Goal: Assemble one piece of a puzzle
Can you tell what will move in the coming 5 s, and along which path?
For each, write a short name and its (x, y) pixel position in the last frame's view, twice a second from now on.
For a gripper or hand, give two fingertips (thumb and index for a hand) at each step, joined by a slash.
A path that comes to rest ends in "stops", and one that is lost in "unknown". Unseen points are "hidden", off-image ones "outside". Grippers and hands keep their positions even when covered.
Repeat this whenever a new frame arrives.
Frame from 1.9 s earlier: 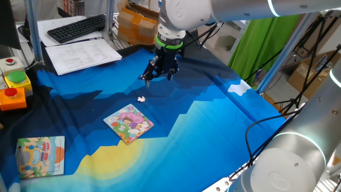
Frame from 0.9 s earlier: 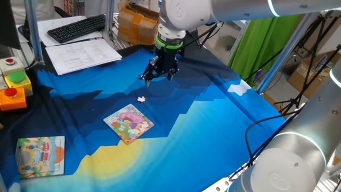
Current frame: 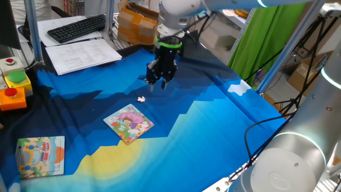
gripper: (149, 90)/(164, 87) (154, 90)/(157, 90) (154, 87)/(154, 87) (145, 88)/(153, 86) (142, 88)/(150, 86) (142, 92)/(149, 90) (143, 92)/(150, 90) (143, 92)/(152, 89) (142, 92)/(153, 89) (142, 92)/(153, 89) (141, 96)/(148, 94)

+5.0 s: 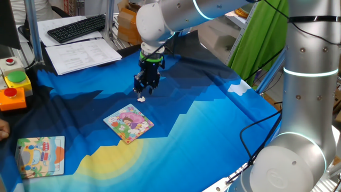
small white puzzle piece: (141, 99) (141, 99) (141, 99) (141, 99) (142, 99) (142, 99) (142, 98) (141, 96) (141, 94) (143, 100) (145, 106)
pink cartoon puzzle board: (128, 124) (128, 124) (128, 124) (128, 124) (128, 124) (128, 124) (128, 124) (128, 124) (128, 124) (129, 119) (129, 116)
human hand: (7, 135)/(8, 133) (5, 137)/(6, 134) (3, 137)/(4, 134) (3, 137)/(4, 134) (3, 136)/(4, 134) (3, 136)/(4, 133) (21, 139)/(26, 136) (51, 145)/(63, 139) (75, 150)/(92, 142) (92, 140)/(102, 132) (106, 133)/(111, 123)
gripper: (140, 97)/(148, 94) (137, 100)/(148, 97) (136, 102)/(147, 98) (137, 102)/(147, 99) (137, 102)/(147, 99) (138, 102)/(146, 100) (139, 102)/(145, 100) (138, 100)/(145, 98) (138, 97)/(145, 95) (142, 106)/(148, 104) (141, 107)/(148, 104)

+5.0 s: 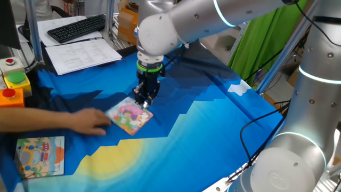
small white puzzle piece: (145, 106) (145, 105) (146, 106) (147, 111) (147, 112) stops
human hand: (106, 133)/(111, 123) (93, 129)/(98, 120) (46, 137)/(48, 134) (38, 137)/(40, 137) (40, 136)/(42, 136) (42, 137)/(43, 136) stops
gripper: (142, 108)/(148, 105) (141, 108)/(147, 105) (143, 109)/(149, 105) (144, 112)/(150, 109) (144, 115)/(150, 111) (143, 115)/(149, 112) stops

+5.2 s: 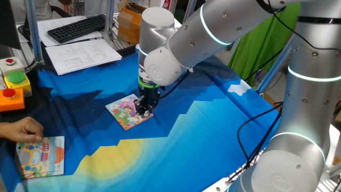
gripper: (142, 117)/(149, 113) (142, 117)/(149, 113) (143, 116)/(149, 112) (144, 115)/(149, 112) (148, 113)/(148, 113) stops

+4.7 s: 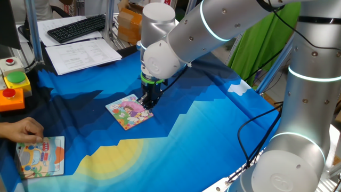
human hand: (42, 140)/(43, 138) (42, 140)/(43, 138) (42, 140)/(43, 138) (42, 140)/(43, 138) (42, 140)/(43, 138) (42, 140)/(43, 138) (42, 140)/(43, 138) (42, 140)/(43, 138) (42, 140)/(43, 138) (42, 140)/(43, 138) (41, 137)/(49, 123)
gripper: (149, 112)/(149, 112) (148, 114)/(148, 114) (146, 115)/(146, 115) (145, 115)/(145, 115) (143, 115)/(143, 115) (142, 115)/(142, 115) (142, 114)/(142, 114) (141, 116)/(141, 116) (141, 116)/(141, 116) (142, 113)/(142, 113) (141, 114)/(146, 112)

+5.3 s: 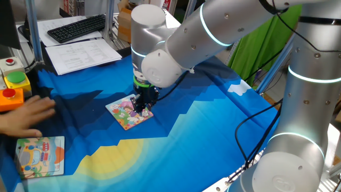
human hand: (41, 134)/(54, 111) (37, 135)/(51, 110) (36, 138)/(41, 132) (37, 140)/(40, 137) (38, 140)/(41, 138) (37, 138)/(40, 137) (33, 131)/(31, 138) (36, 135)/(39, 138) stops
gripper: (140, 115)/(148, 111) (141, 116)/(148, 112) (140, 115)/(147, 111) (142, 110)/(148, 107) (146, 102)/(147, 102) (146, 104)/(146, 104) (142, 106)/(142, 106) (140, 106)/(144, 105) (139, 106)/(143, 105) (135, 107)/(143, 106) (134, 108)/(143, 107)

